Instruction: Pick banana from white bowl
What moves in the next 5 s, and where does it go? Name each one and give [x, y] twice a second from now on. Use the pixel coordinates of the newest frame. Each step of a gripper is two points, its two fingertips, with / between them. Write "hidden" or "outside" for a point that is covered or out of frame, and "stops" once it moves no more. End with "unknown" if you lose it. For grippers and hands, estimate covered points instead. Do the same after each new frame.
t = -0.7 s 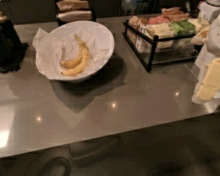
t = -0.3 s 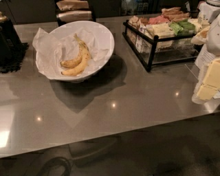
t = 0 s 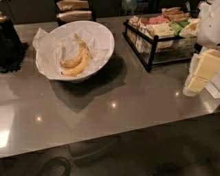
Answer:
robot gripper: [188, 93]/[181, 34] [150, 75]/[134, 22] [130, 65]/[110, 15] [118, 60]/[98, 10] [106, 54]/[86, 5] [97, 49]/[82, 12] [90, 50]/[78, 19] [83, 51]/[73, 28] [81, 56]/[72, 38] [81, 63]/[73, 45] [81, 66]/[74, 49]

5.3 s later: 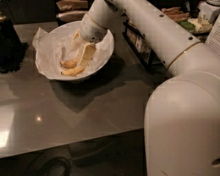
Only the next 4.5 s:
yellow banana: [81, 63] [81, 63] [81, 63] [81, 63] [81, 64] [81, 64] [82, 66] [85, 65] [86, 59] [84, 44]
white paper liner: [68, 54] [68, 54] [68, 54] [69, 54] [69, 54] [70, 55] [70, 55] [71, 56] stops
robot gripper: [81, 66]/[73, 49] [82, 70]/[74, 54] [83, 73]/[75, 59] [83, 75]/[74, 62] [82, 75]/[74, 64] [82, 75]/[75, 67] [82, 74]/[76, 68] [86, 71]/[81, 66] [89, 64]/[86, 57] [90, 51]/[86, 45]

